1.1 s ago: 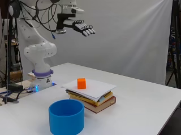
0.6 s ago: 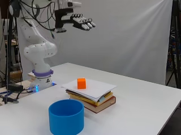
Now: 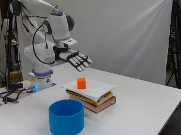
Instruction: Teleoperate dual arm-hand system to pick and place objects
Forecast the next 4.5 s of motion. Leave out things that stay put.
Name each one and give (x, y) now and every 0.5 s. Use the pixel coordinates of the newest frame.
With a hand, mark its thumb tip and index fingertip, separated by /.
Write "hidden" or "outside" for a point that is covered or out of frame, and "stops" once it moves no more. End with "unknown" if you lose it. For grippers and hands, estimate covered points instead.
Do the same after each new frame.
orange cube: (81, 84) (81, 84) (79, 83) (78, 83) (77, 84) (86, 62) (77, 61) (75, 74) (75, 90) (73, 112)
five-fingered robot hand: (87, 59)/(92, 62) (89, 71)/(94, 75) (86, 73)/(92, 77) (85, 71)/(89, 76) (80, 80)/(84, 82) (87, 60)/(92, 62) (80, 60)/(84, 62) (78, 72)/(81, 75) (79, 81)/(82, 85) (84, 72)/(85, 80)

